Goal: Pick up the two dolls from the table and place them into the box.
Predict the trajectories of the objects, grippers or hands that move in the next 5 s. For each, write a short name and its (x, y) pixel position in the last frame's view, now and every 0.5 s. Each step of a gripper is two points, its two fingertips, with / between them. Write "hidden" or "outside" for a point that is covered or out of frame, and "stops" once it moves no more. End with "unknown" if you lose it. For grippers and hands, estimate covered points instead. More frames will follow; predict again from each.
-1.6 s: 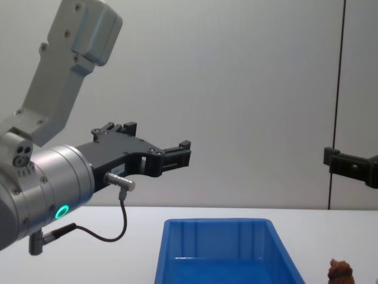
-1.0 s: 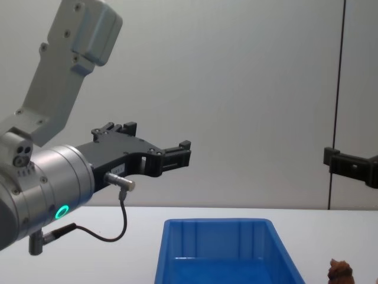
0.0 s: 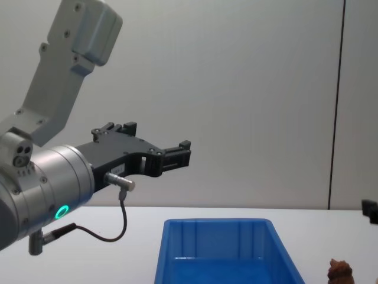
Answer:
pink toy pig: (377, 281) (377, 281) (377, 281) (377, 281) (377, 281) (364, 253) (348, 218) (331, 182) (298, 216) (265, 250) (232, 283)
right gripper: (366, 207)/(377, 194) outside outside outside outside outside outside (324, 204)/(343, 196) (300, 214)/(326, 201) (275, 223)/(309, 206) (250, 233)/(292, 212)

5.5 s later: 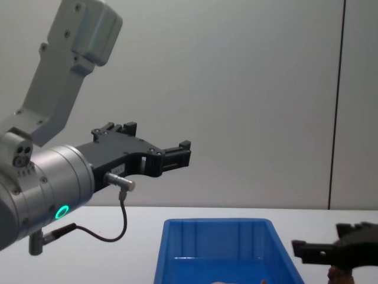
pink toy pig: (232, 283) (232, 283) (232, 283) (232, 283) (232, 283) (232, 283) (229, 283) (224, 283) stops
brown toy lion: (341, 274) (341, 274) (341, 274) (333, 253) (326, 233) (311, 213) (277, 227) (259, 270) (250, 278) stops
left gripper: (131, 127)/(185, 147) (131, 127)/(185, 147) (131, 127)/(185, 147) (131, 127)/(185, 147) (131, 127)/(185, 147) (131, 127)/(185, 147) (131, 127)/(185, 147) (131, 127)/(185, 147) (131, 127)/(185, 147) (131, 127)/(185, 147) (118, 140)/(171, 162)
right gripper: (297, 248)/(342, 230) (319, 266)/(364, 250) (320, 282)/(361, 270) (313, 252)/(347, 242) (306, 223)/(333, 214) (291, 195)/(312, 188) (253, 199)/(277, 190) (237, 218)/(270, 206) (256, 213)/(297, 199) (300, 205)/(341, 193) (318, 206)/(359, 194)

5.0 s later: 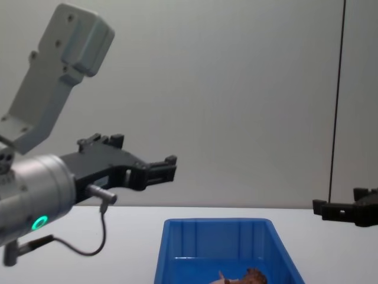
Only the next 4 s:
blue toy figure: hidden hidden hidden hidden hidden hidden (110, 272) (143, 231) (183, 261)
left gripper: (118, 140)/(171, 162) (86, 193)/(139, 217) (61, 250)/(113, 270) (61, 280)/(111, 283) outside outside (100, 271)/(120, 283) (133, 230)/(151, 242) (173, 203)/(206, 224)

